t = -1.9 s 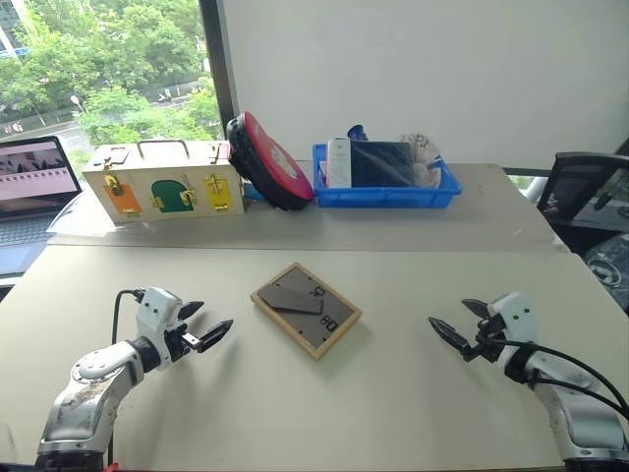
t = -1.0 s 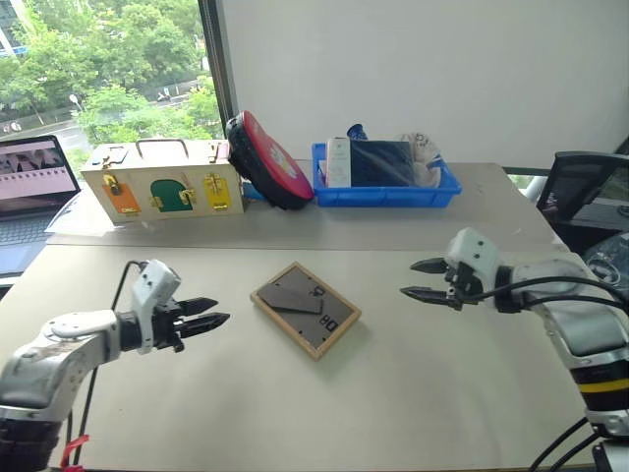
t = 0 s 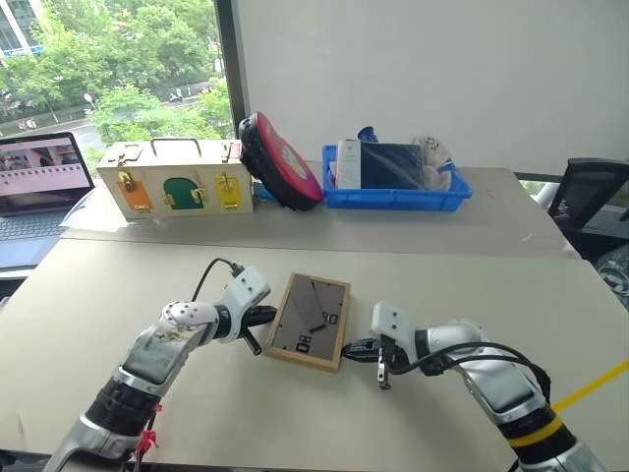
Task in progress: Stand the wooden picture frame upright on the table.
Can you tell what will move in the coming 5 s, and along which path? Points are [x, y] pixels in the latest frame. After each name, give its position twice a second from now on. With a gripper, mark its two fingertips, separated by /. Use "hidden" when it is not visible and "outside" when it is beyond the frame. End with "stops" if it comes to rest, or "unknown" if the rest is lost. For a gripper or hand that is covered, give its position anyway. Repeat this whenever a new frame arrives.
wooden picture frame: [308, 322] [305, 322] [313, 323] [313, 323] [313, 323] [311, 323] [300, 325] [301, 325] [305, 310] [299, 296] [301, 293]
left gripper: [276, 310]/[278, 313] [229, 320]/[232, 322] [275, 345]/[278, 348] [265, 341]/[272, 346] [255, 337]/[265, 343] [284, 333]/[297, 325] [279, 340]/[289, 336] [285, 342]/[293, 340] [309, 335]/[318, 332] [306, 327]/[310, 326] [307, 325]/[310, 329]
right gripper: [343, 349]/[340, 353] [377, 322]/[374, 324] [348, 299]/[345, 302] [355, 304]/[352, 308] [363, 310]/[359, 314] [364, 307]/[360, 309] [363, 310]/[359, 313] [356, 315]/[352, 319] [345, 322]/[341, 326] [342, 326]/[338, 330] [355, 267]/[351, 271]

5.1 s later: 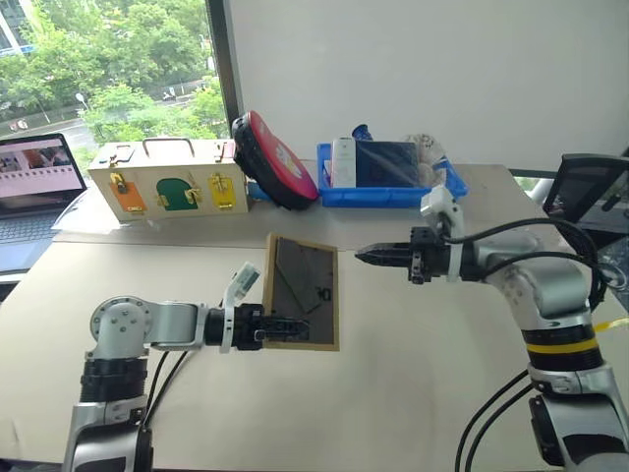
wooden picture frame: [302, 293] [338, 303] [343, 300] [325, 281] [329, 263] [335, 264] [340, 266] [349, 248] [354, 218] [346, 236] [346, 245]
left gripper: [308, 325]/[311, 329] [340, 335]/[343, 341] [344, 330]/[347, 336] [329, 311]/[332, 315] [332, 291]/[336, 294] [338, 295]/[342, 298] [325, 293]/[331, 290] [260, 261]/[270, 266] [243, 251]/[254, 287] [238, 253]/[251, 288] [241, 252]/[256, 285]
right gripper: [358, 252]/[354, 256] [346, 247]/[335, 268] [344, 276]/[332, 310] [383, 263]/[376, 292] [387, 230]/[381, 263] [368, 231]/[369, 256] [359, 237]/[363, 244] [366, 230]/[368, 240] [359, 242]/[351, 251] [356, 258]/[348, 264] [368, 269]/[357, 281]

